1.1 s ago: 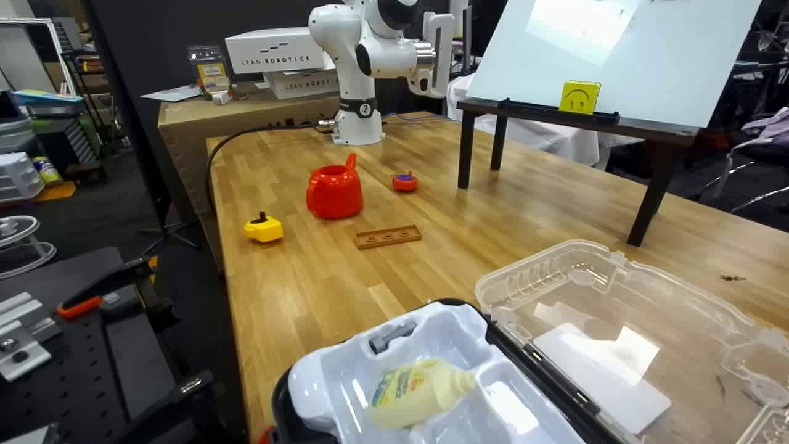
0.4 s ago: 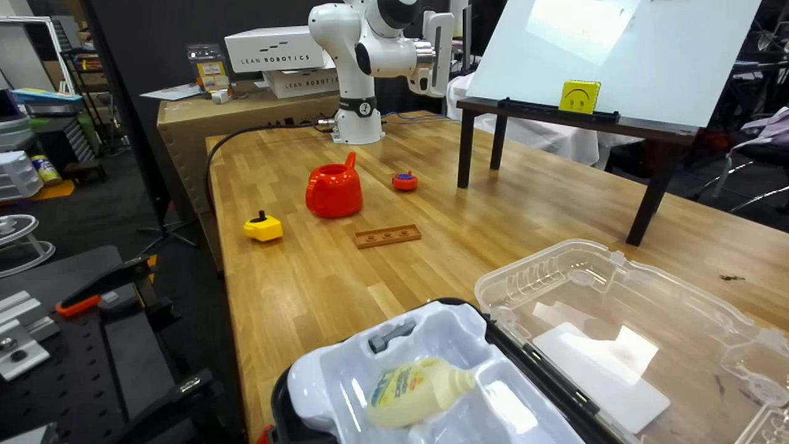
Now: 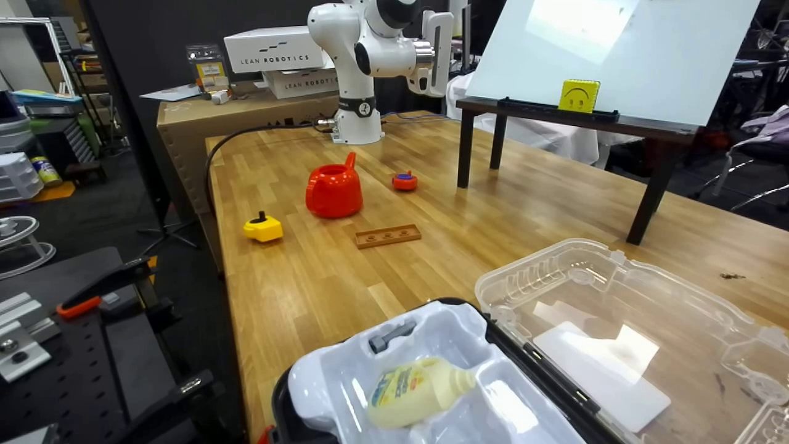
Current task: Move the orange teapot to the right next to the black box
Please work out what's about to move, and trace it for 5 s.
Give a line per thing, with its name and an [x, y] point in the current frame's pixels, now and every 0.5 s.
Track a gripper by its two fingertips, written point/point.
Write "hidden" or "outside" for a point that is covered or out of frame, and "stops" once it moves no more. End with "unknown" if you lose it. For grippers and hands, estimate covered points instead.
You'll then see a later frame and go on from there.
black two-finger gripper: outside outside outside outside outside [298, 39]/[353, 46] [301, 53]/[354, 62] [301, 82]/[351, 93] [289, 125]/[336, 138] [279, 149]/[325, 163] [281, 164]/[322, 177]

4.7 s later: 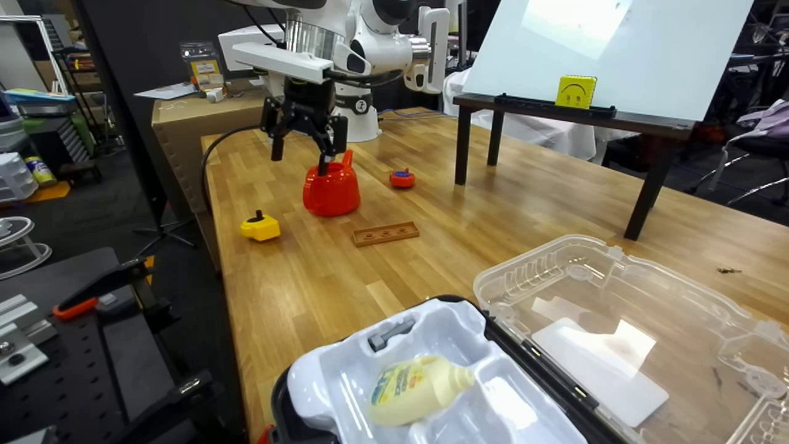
orange teapot: [333, 189] [333, 189] [333, 189] [333, 183] [335, 168] [355, 154] [402, 154] [431, 165] [432, 208] [427, 239] [425, 245]
black two-finger gripper: [276, 159]/[322, 174] [284, 167]/[321, 180] [293, 176]/[321, 186] [301, 177]/[321, 185] [311, 163]/[323, 169] [333, 148]/[342, 154] [373, 145]/[383, 152] [393, 152]/[401, 159] [389, 189]/[396, 196] [382, 216]/[387, 224] [375, 188]/[387, 204]

